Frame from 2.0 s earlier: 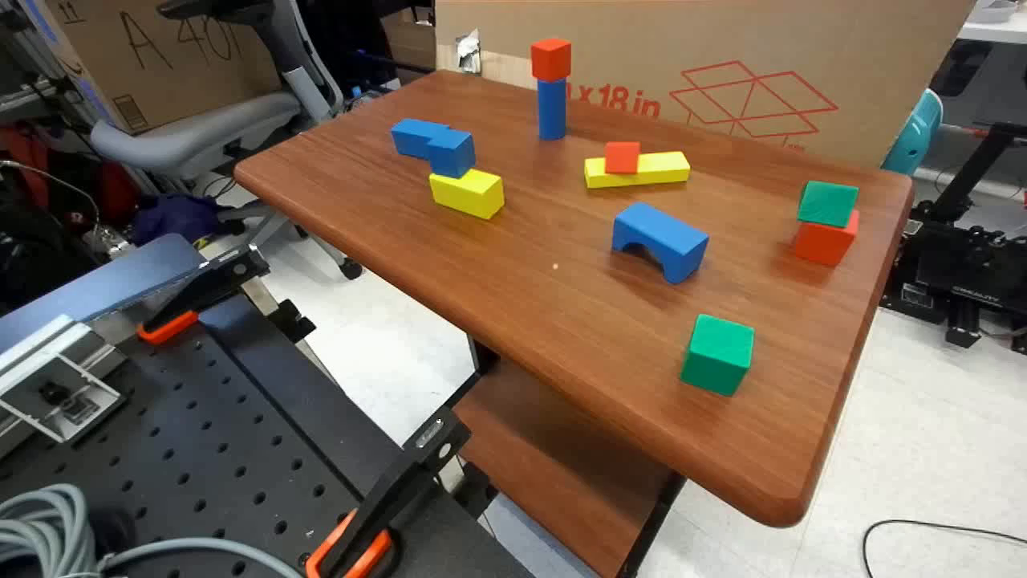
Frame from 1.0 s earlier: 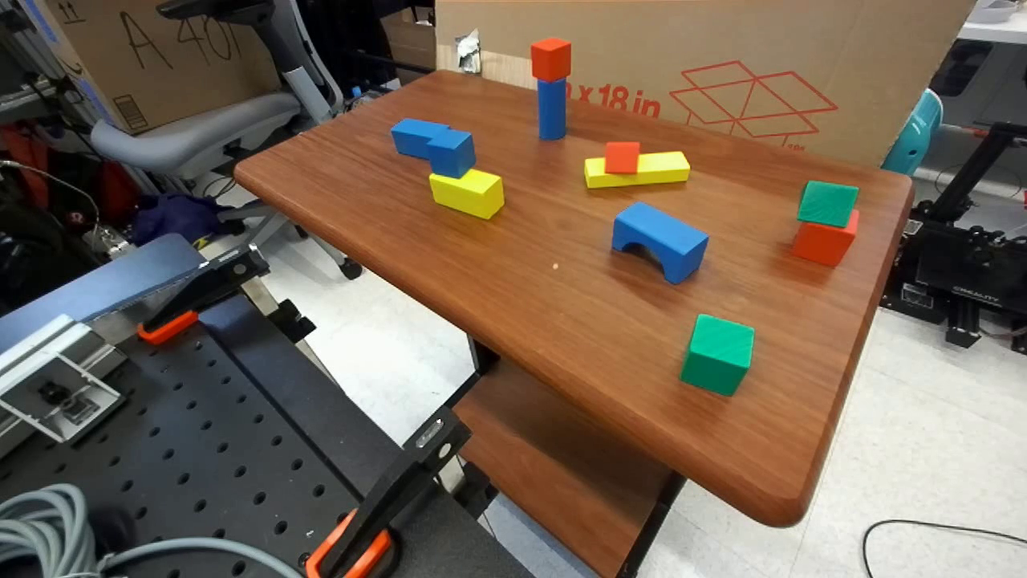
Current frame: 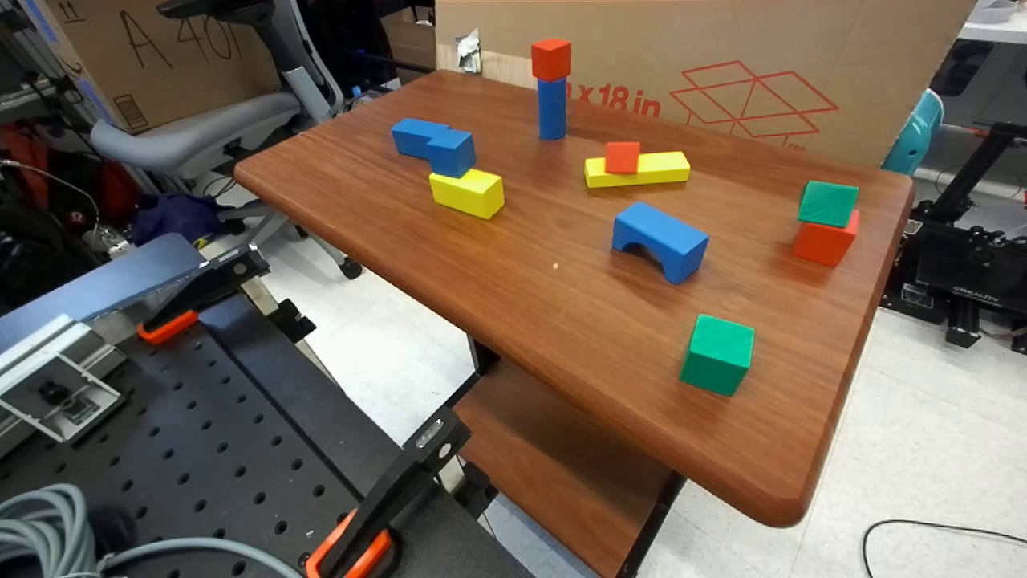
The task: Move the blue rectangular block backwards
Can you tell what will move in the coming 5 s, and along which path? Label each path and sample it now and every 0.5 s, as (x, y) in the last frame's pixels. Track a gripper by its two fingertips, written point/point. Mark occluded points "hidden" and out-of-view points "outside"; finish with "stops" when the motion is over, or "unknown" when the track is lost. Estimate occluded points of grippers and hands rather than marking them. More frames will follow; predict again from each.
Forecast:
blue rectangular block: (420, 140) (420, 140) (420, 140) (420, 140) (420, 140) (420, 140) (420, 140) (424, 129) (431, 108) (438, 86) (441, 82)
gripper: outside outside (416, 95)/(337, 81) (429, 124)/(353, 114) (428, 126)/(355, 116) (440, 130)/(370, 121) (450, 134)/(381, 126) (457, 139)/(406, 135) (453, 125)/(407, 122) (457, 65)/(415, 63) (455, 92)/(420, 85)

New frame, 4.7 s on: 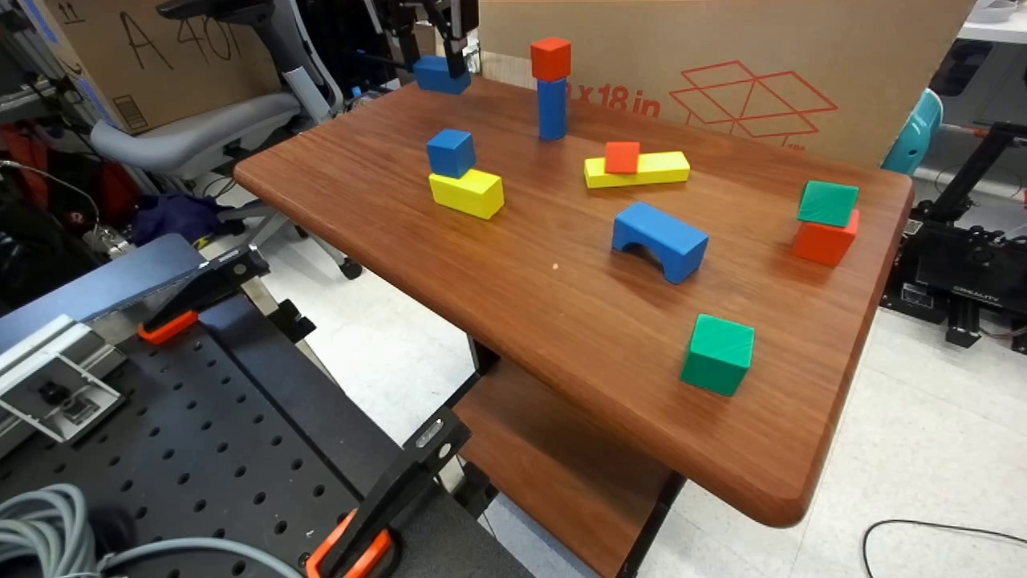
blue rectangular block: (441, 75) (441, 87) (441, 98) stops
gripper: (457, 72)/(418, 68) (454, 98)/(419, 89) (461, 83)/(412, 70) (450, 11)/outside (464, 20)/(409, 4) (439, 118)/(387, 92) (443, 152)/(379, 130) (456, 151)/(378, 134) (461, 151)/(381, 136) (465, 154)/(387, 139) (465, 159)/(409, 151)

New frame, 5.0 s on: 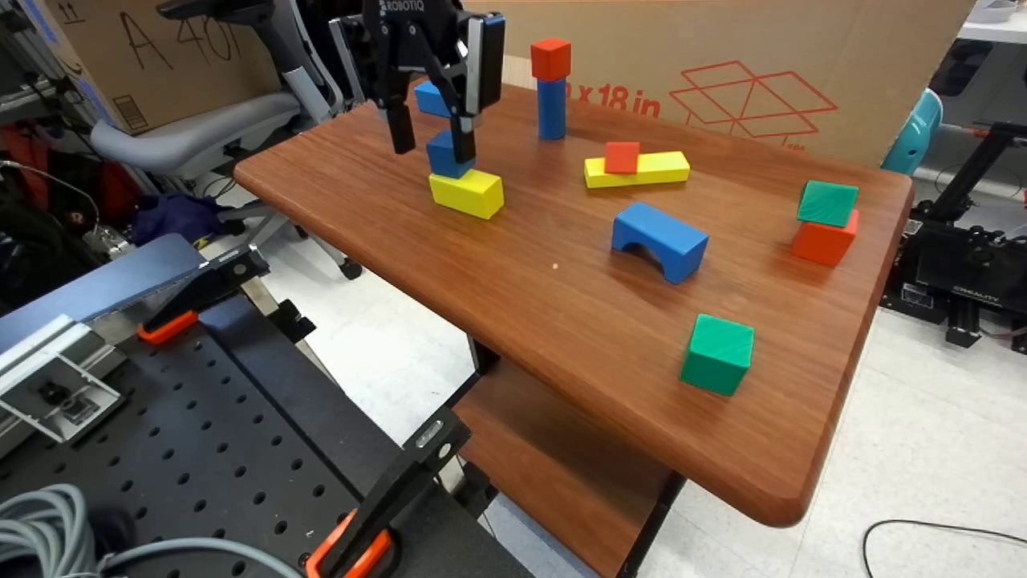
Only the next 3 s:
blue cube: (451, 154) (426, 109) (402, 67) (391, 62) (396, 104) (404, 124) (406, 127)
gripper: (465, 159)/(409, 151) (459, 136)/(433, 133) (413, 67)/(390, 64) (402, 65)/(382, 61) (407, 111)/(388, 105) (415, 132)/(397, 127) (420, 113)/(380, 100)

